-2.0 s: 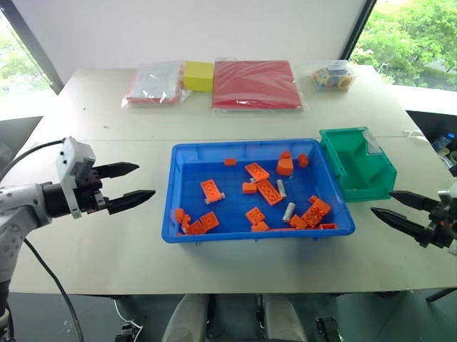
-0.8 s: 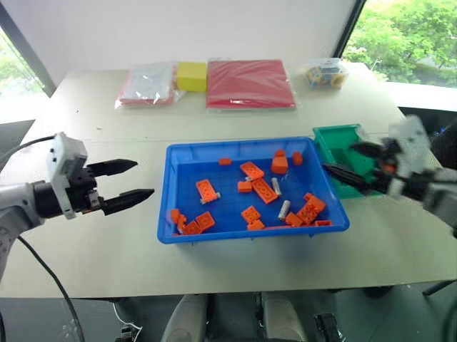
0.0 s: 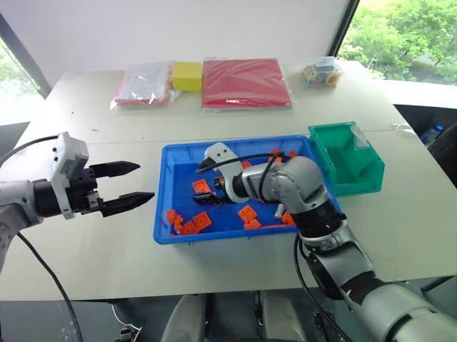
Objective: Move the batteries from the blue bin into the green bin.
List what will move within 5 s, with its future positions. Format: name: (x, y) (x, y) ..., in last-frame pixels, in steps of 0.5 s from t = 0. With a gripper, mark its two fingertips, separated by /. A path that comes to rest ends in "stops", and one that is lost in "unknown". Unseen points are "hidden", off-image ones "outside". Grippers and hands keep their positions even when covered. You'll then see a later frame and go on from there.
silver battery: (207, 198) (206, 199) (205, 199) (204, 198) (204, 197) (206, 199) (213, 204) (221, 208) (306, 128) (351, 161) (351, 166)
long orange brick: (203, 190) (200, 190) (204, 182) (204, 180) (204, 179) (202, 179) (203, 179) (203, 179) (214, 178) (208, 179) (208, 179)
square orange brick: (202, 221) (201, 221) (199, 220) (197, 219) (198, 219) (199, 220) (202, 222) (204, 225) (212, 224) (208, 224) (208, 224)
orange brick: hidden hidden hidden hidden hidden hidden hidden (298, 211) (309, 213) (303, 210) (303, 210)
left gripper: (141, 166)/(155, 194) (138, 161)/(154, 189) (140, 155)/(157, 182) (140, 154)/(157, 182) (140, 154)/(157, 183) (139, 152)/(156, 181) (139, 149)/(157, 177) (139, 145)/(158, 174) (156, 151)/(171, 180) (180, 152)/(191, 185) (181, 156)/(191, 189)
right gripper: (214, 182)/(193, 197) (204, 180)/(189, 191) (205, 162)/(189, 174) (201, 164)/(192, 184) (194, 172)/(194, 204) (196, 184)/(203, 214) (206, 194)/(210, 214) (215, 205)/(218, 214) (299, 125)/(298, 130) (353, 135)/(338, 143) (264, 165)/(251, 186)

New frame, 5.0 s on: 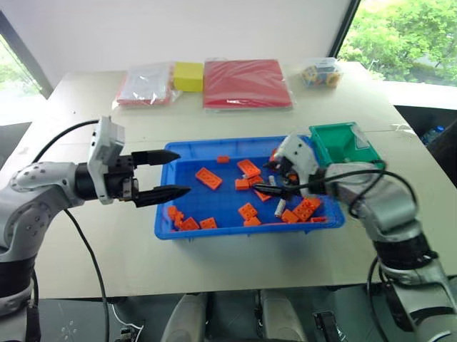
silver battery: (351, 166) (351, 166) (349, 165) (350, 166) (343, 163) hidden hidden hidden hidden (341, 162) (340, 162)
silver battery: (251, 175) (250, 175) (249, 173) hidden hidden hidden (244, 162) (244, 154) (244, 154) hidden hidden
silver battery: (280, 207) (280, 207) (279, 207) (280, 207) (275, 206) (275, 205) (272, 203) (273, 203) (272, 201) (271, 198) (271, 196)
silver battery: (273, 185) (273, 185) (272, 185) hidden (266, 184) (268, 183) (265, 182) (265, 181) (264, 179) (263, 177) (263, 175)
blue bin: (248, 187) (247, 187) (246, 187) (247, 187) (242, 187) (242, 187) (239, 185) (240, 185) (240, 183) (239, 181) (239, 180)
long orange brick: (208, 179) (208, 179) (207, 179) (208, 179) (203, 179) (202, 179) (200, 178) (200, 178) (200, 177) stops
long orange brick: (248, 169) (248, 169) (244, 166) (218, 172) (221, 178) (224, 184) (221, 183) (221, 183) (221, 182) stops
long orange brick: (261, 188) (261, 188) (259, 188) (260, 189) (256, 188) (256, 187) (253, 185) (254, 187) (254, 186) (253, 184) (253, 182)
square orange brick: (208, 224) (208, 224) (207, 224) (208, 224) (203, 225) (203, 224) (201, 223) (202, 223) (202, 222) (202, 219) (203, 216)
square orange brick: (248, 212) (247, 212) (247, 212) (248, 212) (243, 211) (243, 210) (241, 209) (241, 208) (241, 207) (241, 204) (241, 202)
small orange brick: (289, 217) (289, 217) (289, 217) (290, 217) (284, 215) (284, 214) (281, 212) (282, 212) (282, 210) (281, 206) (281, 203)
orange brick: (303, 210) (303, 210) (302, 210) hidden (296, 208) (298, 208) (295, 204) (295, 204) (295, 203) (294, 199) (293, 197)
orange brick: (312, 201) (312, 201) (311, 201) hidden (305, 199) hidden (303, 195) (303, 194) (303, 193) (301, 190) (300, 187)
left gripper: (181, 156)/(191, 189) (178, 157)/(190, 190) (175, 154)/(188, 186) (175, 150)/(188, 182) (175, 148)/(189, 180) (175, 147)/(190, 178) (175, 145)/(189, 177) (173, 146)/(188, 177) (173, 143)/(188, 174) (175, 141)/(190, 173) (176, 142)/(191, 173)
right gripper: (264, 165)/(251, 186) (255, 165)/(240, 180) (252, 165)/(239, 173) (223, 172)/(217, 179) (223, 163)/(208, 183) (229, 157)/(219, 178) (250, 154)/(251, 173) (248, 153)/(251, 172) (240, 153)/(243, 168) (231, 154)/(234, 170) (234, 151)/(235, 168)

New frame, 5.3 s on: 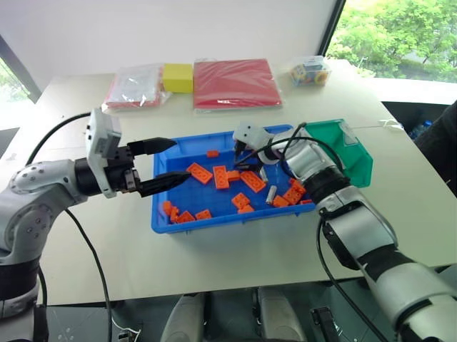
silver battery: (271, 194) (271, 194) (271, 194) (272, 195) (275, 195) (273, 195) (275, 195) (276, 195) (273, 195) (286, 164) (316, 148)
square orange brick: (241, 201) (241, 201) (241, 201) (242, 201) (244, 201) (243, 201) (245, 201) (245, 201) (243, 199) (234, 200) (228, 201)
orange brick: (300, 186) (300, 186) (300, 186) (302, 186) (305, 187) (303, 186) (305, 187) (306, 187) hidden (312, 198) (311, 197)
left gripper: (177, 143)/(191, 174) (177, 141)/(192, 173) (177, 139)/(193, 170) (182, 139)/(197, 170) (188, 138)/(202, 170) (190, 137)/(201, 169) (185, 143)/(197, 175) (184, 144)/(197, 177) (184, 143)/(196, 176) (184, 142)/(197, 174) (187, 140)/(199, 173)
right gripper: (236, 150)/(236, 167) (237, 152)/(235, 165) (239, 151)/(237, 157) (288, 136)/(289, 142) (363, 122)/(356, 135) (348, 113)/(318, 130) (283, 154)/(264, 176) (285, 180)/(266, 197) (275, 189)/(268, 197) (287, 162)/(284, 167) (318, 144)/(315, 148)

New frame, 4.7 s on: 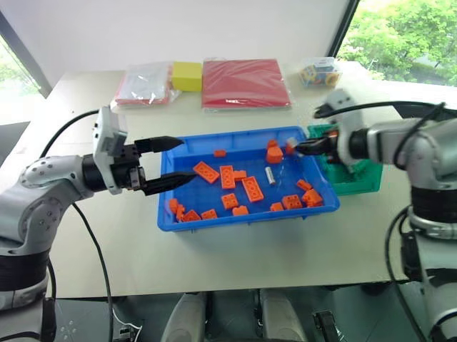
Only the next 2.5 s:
silver battery: (294, 145) (336, 151) hidden hidden hidden hidden
silver battery: (270, 175) (267, 175) (268, 175) (266, 175) (277, 162) (293, 143)
right gripper: (297, 145)/(294, 149) (336, 143)/(333, 147) (284, 144)/(266, 158) (277, 167)/(259, 178) (279, 158)/(269, 165) (293, 141)/(291, 145)

